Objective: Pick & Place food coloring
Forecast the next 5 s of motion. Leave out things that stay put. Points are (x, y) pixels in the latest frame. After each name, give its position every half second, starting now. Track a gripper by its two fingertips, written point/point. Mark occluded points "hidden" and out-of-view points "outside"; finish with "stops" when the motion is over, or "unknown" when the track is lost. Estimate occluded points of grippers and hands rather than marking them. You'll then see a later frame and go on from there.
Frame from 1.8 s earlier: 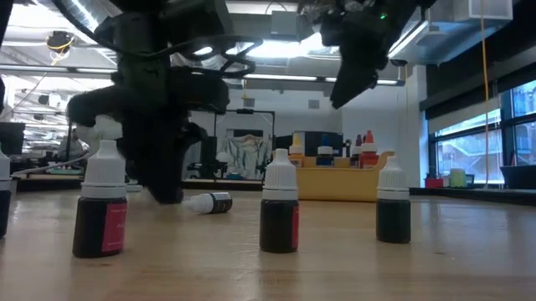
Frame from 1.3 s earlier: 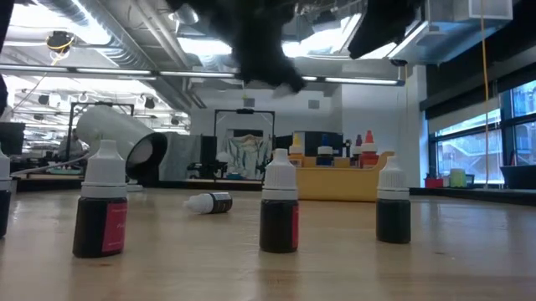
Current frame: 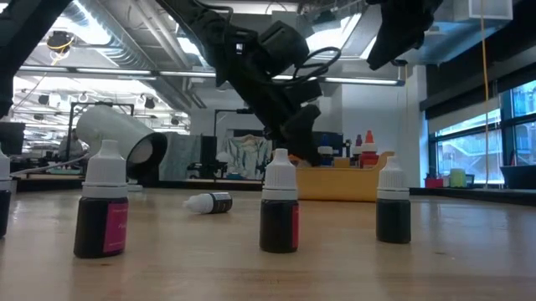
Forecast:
black-label dropper bottle: (209, 203) (209, 203) (209, 203) (209, 203) (209, 203) (209, 203) (212, 203) hidden hidden hidden (313, 166)
robot's left gripper: (316, 164)/(319, 165) (312, 163)/(317, 164) (310, 100)/(314, 98) (291, 98)/(296, 84) (251, 109)/(265, 89) (206, 186)/(223, 184) (203, 215)/(215, 220) (243, 193)/(247, 194) (324, 117)/(329, 116) (320, 151)/(325, 150) (315, 167)/(321, 167)
robot's right gripper: (369, 65)/(372, 70) (369, 65)/(372, 70) (363, 59)/(365, 65) (337, 45)/(338, 51) (320, 60)/(320, 64) (317, 62)/(315, 67) (317, 62)/(316, 67) (339, 58)/(336, 63) (378, 33)/(376, 41) (401, 16)/(398, 26) (401, 16)/(398, 26)

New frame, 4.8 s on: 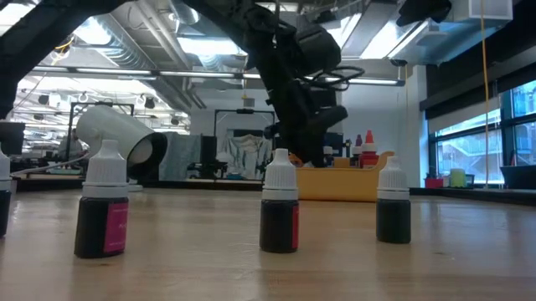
dark green dropper bottle: (393, 202) (393, 202) (393, 202) (393, 202) (393, 202) (393, 202) (395, 203) (394, 183) (355, 84) (323, 57) (306, 136)
robot's left gripper: (315, 168)/(321, 169) (315, 167)/(321, 167) (315, 166)/(324, 166) (330, 73)/(339, 67) (315, 25)/(320, 7) outside (305, 10)/outside (302, 16)/outside (302, 15)/outside (301, 24)/(306, 5) (300, 28)/(306, 11)
robot's right gripper: (401, 16)/(398, 26) (401, 16)/(398, 26) (401, 15)/(398, 25) outside/(388, 11) outside (420, 54)/(382, 73) (421, 157)/(380, 161) (414, 200)/(388, 197) (379, 97)/(366, 101) (319, 60)/(321, 63) (302, 134)/(304, 135)

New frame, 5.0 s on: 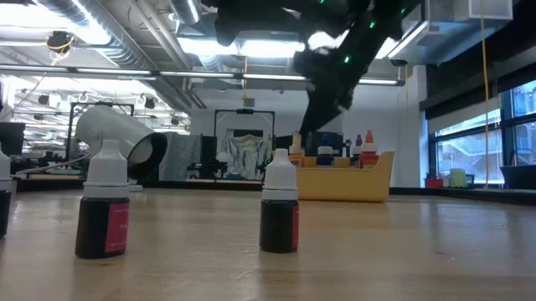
dark green dropper bottle: (306, 136) (299, 164) hidden hidden hidden hidden hidden hidden hidden hidden hidden
robot's left gripper: (300, 28)/(306, 11) (298, 31)/(303, 15) (298, 31)/(303, 15) (298, 31)/(303, 15) (298, 31)/(303, 15) (298, 31)/(303, 16) (298, 31)/(303, 15) (296, 33)/(300, 18) (238, 25)/outside (208, 1)/outside outside
robot's right gripper: (302, 134)/(304, 135) (292, 162)/(295, 162) (294, 165)/(297, 165) (294, 165)/(297, 165) (294, 165)/(297, 165) (294, 165)/(297, 165) (294, 165)/(297, 165) (291, 161)/(299, 161) (288, 93)/(287, 100) (304, 10)/(286, 34) (306, 95)/(276, 117)

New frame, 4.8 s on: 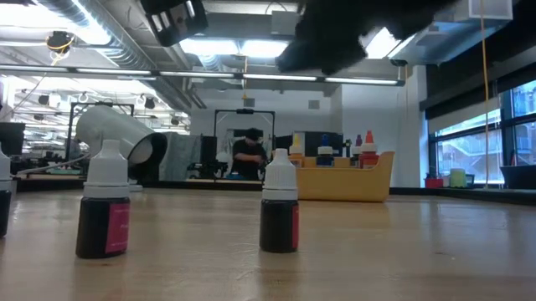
red-label dropper bottle: (280, 204) (280, 204) (281, 205) (281, 204) (295, 74) (318, 82) hidden hidden hidden hidden hidden
robot's left gripper: outside outside (206, 0)/outside (206, 0)/outside outside outside outside (245, 1)/outside outside outside (196, 41)/outside
robot's right gripper: (313, 39)/(284, 70) (304, 170)/(276, 177) (294, 178)/(281, 180) (292, 178)/(283, 180) (292, 33)/(288, 42) (325, 68)/(326, 70) (317, 138)/(319, 138) (313, 169)/(315, 168) (314, 173)/(315, 173) (300, 120)/(304, 124) (306, 67)/(310, 79)

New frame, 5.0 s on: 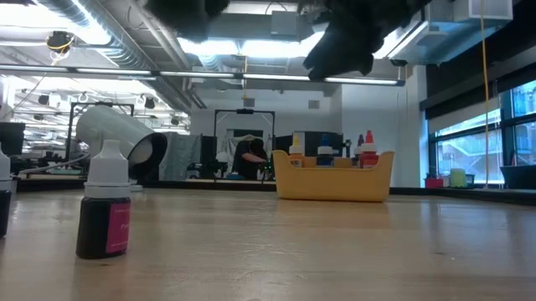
pink-label dropper bottle: (104, 203) (104, 203) (104, 203) (104, 202) (104, 202) (104, 201) (100, 201) (254, 128) (286, 135) (312, 146) (308, 157)
robot's left gripper: (196, 41)/outside (151, 169)/(60, 159) (154, 207)/(64, 213) (147, 203)/(92, 205) (141, 198)/(114, 198) (133, 205)/(93, 207) (116, 208)/(86, 209) (263, 135)/(260, 128) (344, 107)/(349, 104) (315, 150)/(320, 149) (307, 167)/(312, 167)
robot's right gripper: (306, 67)/(310, 79) (315, 51)/(319, 67) (322, 52)/(326, 69) (325, 57)/(329, 72) (331, 65)/(334, 79) (332, 66)/(335, 80) (332, 66)/(335, 80) (360, 41)/(361, 56) (400, 30)/(400, 42) stops

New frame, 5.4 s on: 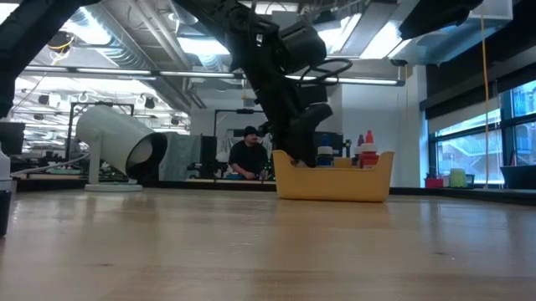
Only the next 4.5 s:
white-capped dark dropper bottle: (0, 193) (0, 193) (0, 193) (0, 193) (0, 193) (0, 193) (0, 193) (0, 193) (0, 192) (84, 140)
robot's left gripper: (308, 166)/(313, 167) (303, 133)/(307, 131) (219, 84)/(220, 78) (113, 105)/(111, 98) (85, 96)/(70, 79) (113, 86)/(74, 34) (41, 166)/outside (29, 177)/outside (17, 195)/outside (32, 167)/(12, 164)
robot's right gripper: (401, 33)/(402, 39) (400, 32)/(402, 39) (397, 28)/(399, 36) (380, 28)/(384, 37) (370, 42)/(374, 50) stops

